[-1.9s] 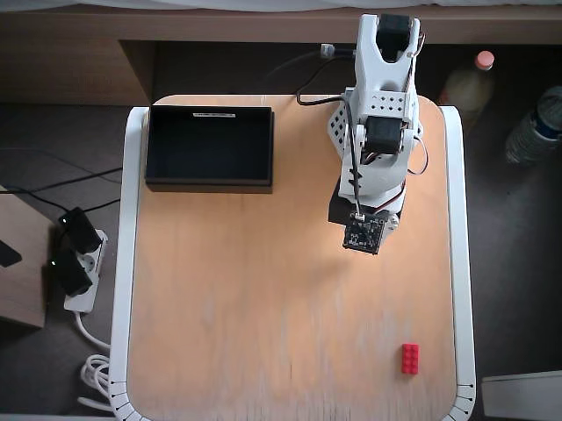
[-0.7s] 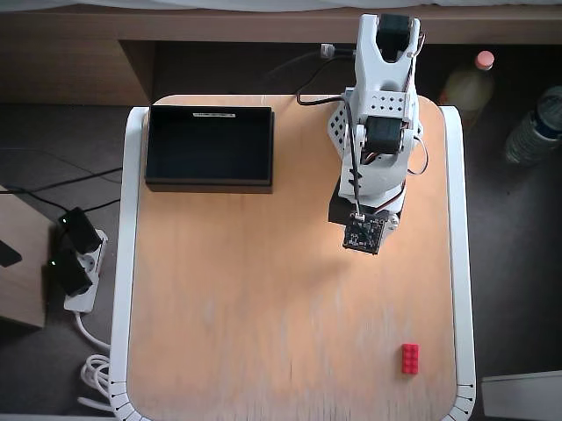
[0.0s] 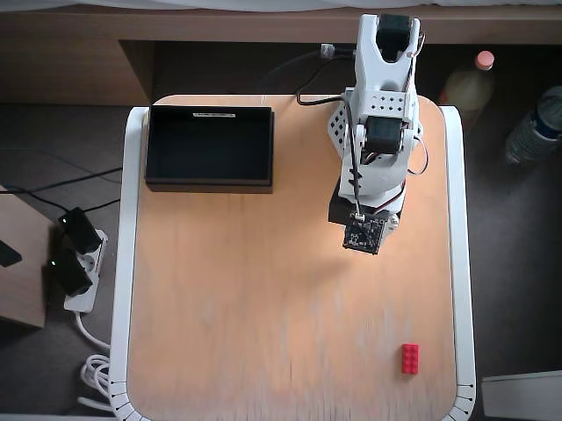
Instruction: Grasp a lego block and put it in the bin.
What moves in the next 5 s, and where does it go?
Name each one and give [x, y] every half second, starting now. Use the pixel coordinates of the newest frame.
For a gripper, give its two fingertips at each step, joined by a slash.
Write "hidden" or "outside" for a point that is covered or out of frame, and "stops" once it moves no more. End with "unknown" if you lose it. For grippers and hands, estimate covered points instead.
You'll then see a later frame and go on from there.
gripper: [374, 317]/[374, 316] [374, 317]/[374, 316] [374, 316]/[374, 316] [370, 317]/[370, 317] [368, 338]/[368, 338] [378, 381]/[378, 381] [412, 419]/[412, 419] outside outside outside outside

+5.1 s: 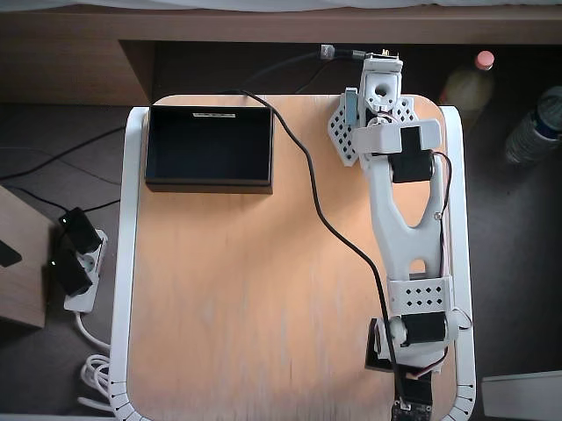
red lego block: hidden hidden hidden hidden hidden hidden hidden [227, 195] [217, 149] [211, 147] [207, 156]
gripper: outside outside outside outside outside outside [226, 360]/[226, 357] [103, 197]/[107, 198] [91, 144]/[96, 146] [90, 135]/[95, 137] [88, 135]/[98, 139]

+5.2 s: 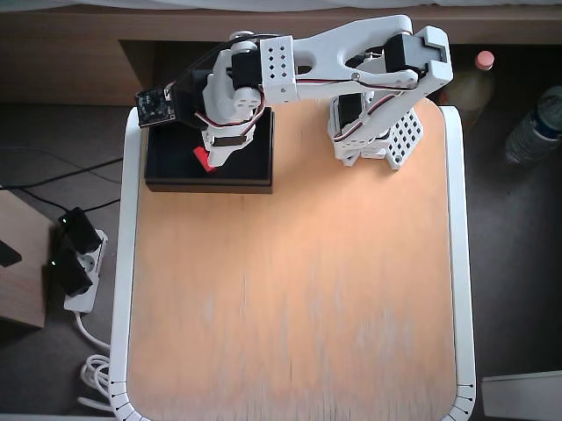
gripper: [88, 135]/[101, 140] [101, 176]/[111, 180] [189, 260]/[189, 260] [309, 309]/[309, 309] [355, 313]/[355, 313] [362, 316]/[362, 316] [364, 315]/[363, 315] stops

